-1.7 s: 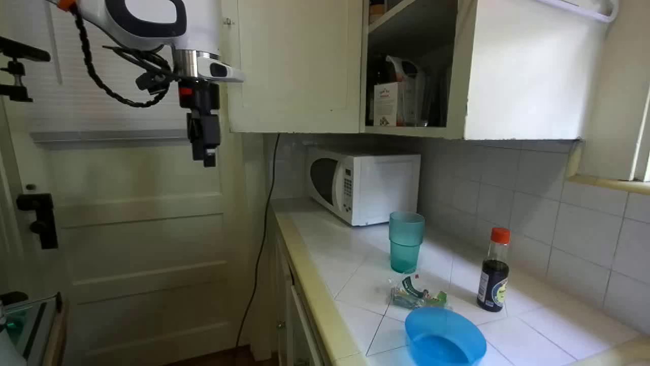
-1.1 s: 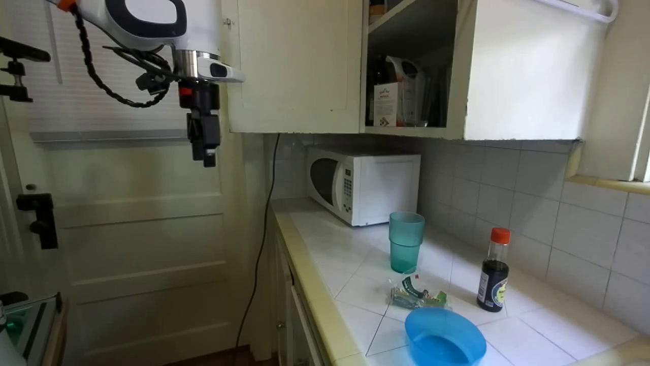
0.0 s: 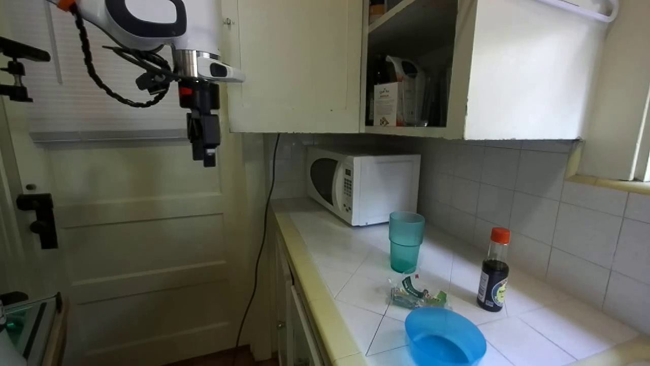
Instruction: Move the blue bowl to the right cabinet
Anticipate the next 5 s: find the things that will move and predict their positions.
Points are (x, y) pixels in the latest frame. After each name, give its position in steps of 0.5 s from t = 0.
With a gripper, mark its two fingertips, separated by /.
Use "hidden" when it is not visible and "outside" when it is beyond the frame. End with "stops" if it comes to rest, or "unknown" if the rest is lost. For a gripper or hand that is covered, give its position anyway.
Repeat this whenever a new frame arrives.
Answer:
gripper: (210, 167)/(199, 162) (210, 167)/(199, 162) (210, 167)/(199, 162) (210, 167)/(199, 162) (210, 167)/(199, 162) (211, 167)/(200, 161) (223, 166)/(212, 159) (225, 167)/(205, 162) (232, 166)/(210, 162) (306, 138)/(265, 153) (382, 171)/(329, 174)

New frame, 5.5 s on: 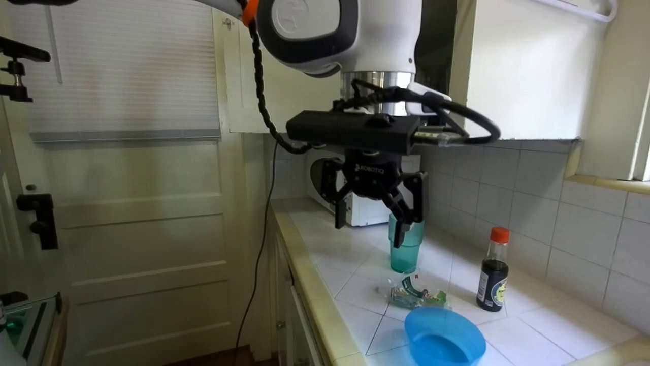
blue plastic bowl: (445, 340) (445, 340) (445, 340) (445, 340) (448, 341) (455, 341) (448, 328) (401, 282) (360, 180) (341, 106) (349, 88)
gripper: (396, 245)/(342, 228) (409, 245)/(355, 231) (440, 283)/(387, 263) (445, 326)/(397, 298) (436, 342)/(404, 321) (423, 329)/(418, 326) (421, 307)/(419, 305) (364, 271)/(362, 270) (330, 179)/(328, 179) (306, 93)/(304, 94) (317, 86)/(315, 87)

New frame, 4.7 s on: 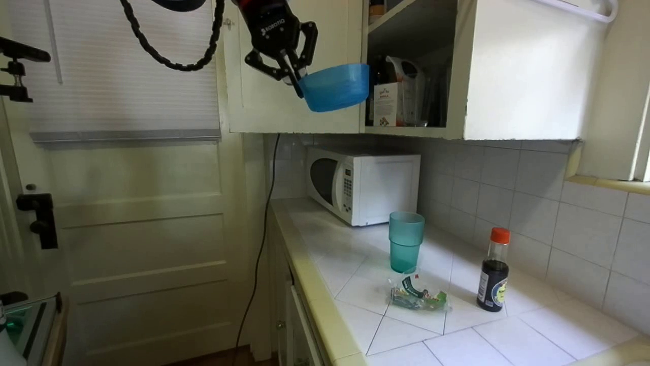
blue plastic bowl: (335, 87) (356, 88) (376, 89) (393, 90) (400, 91) (403, 95) (406, 100) (411, 106) (415, 110) (418, 114) (422, 116)
gripper: (306, 95)/(304, 95) (331, 76)/(329, 77) (351, 89)/(350, 89) (372, 92)/(371, 93) (380, 92)/(378, 92) (383, 95)/(381, 96) (383, 103)/(382, 104) (390, 106)/(389, 106) (394, 109)/(393, 109) (399, 112)/(397, 112) (403, 114)/(402, 114)

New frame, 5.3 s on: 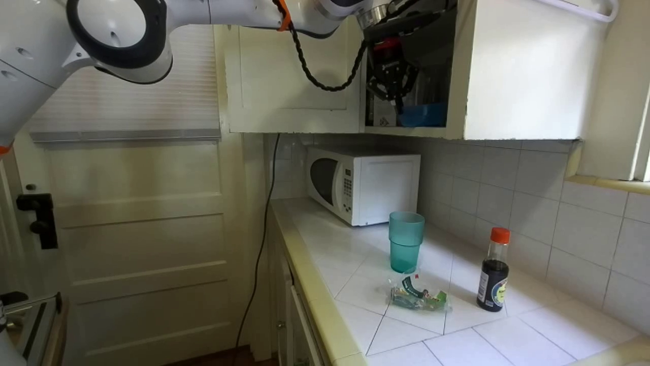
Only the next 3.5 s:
gripper: (403, 114)/(402, 114) (412, 109)/(393, 115) (418, 101)/(385, 113) (413, 89)/(382, 102) (403, 78)/(372, 92) (390, 36)/(361, 55) (368, 29)/(336, 50) (324, 49)/(286, 69)

